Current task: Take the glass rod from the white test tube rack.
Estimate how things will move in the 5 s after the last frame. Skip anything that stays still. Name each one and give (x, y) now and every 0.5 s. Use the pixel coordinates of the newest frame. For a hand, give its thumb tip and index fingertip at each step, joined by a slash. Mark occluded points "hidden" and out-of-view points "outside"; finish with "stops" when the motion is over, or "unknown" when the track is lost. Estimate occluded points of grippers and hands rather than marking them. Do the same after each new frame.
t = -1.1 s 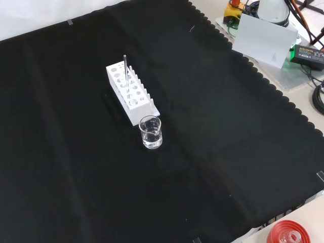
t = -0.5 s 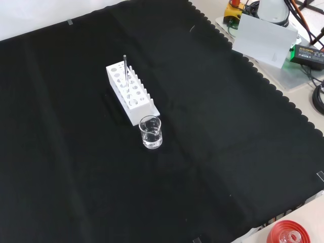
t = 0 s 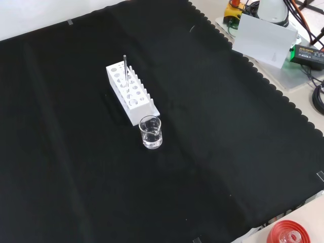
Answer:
white robot hand: outside outside outside outside outside outside (147, 13)/(115, 13) (141, 26)/(110, 27) (138, 35)/(108, 37) (135, 39)/(105, 42) (135, 51)/(107, 53)

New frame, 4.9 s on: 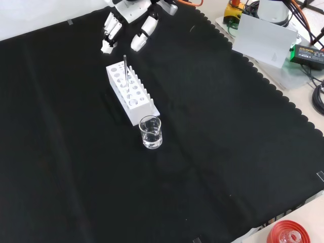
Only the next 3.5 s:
glass rod: (127, 82) (127, 82) (127, 82) (127, 82) (126, 83) (126, 83) (126, 80) (121, 69)
white robot hand: (135, 49)/(106, 52) (136, 56)/(110, 60) (137, 60)/(117, 64) (133, 62)/(117, 67) (128, 64)/(118, 68) (127, 66)/(122, 69) (128, 63)/(122, 65) (128, 47)/(122, 48)

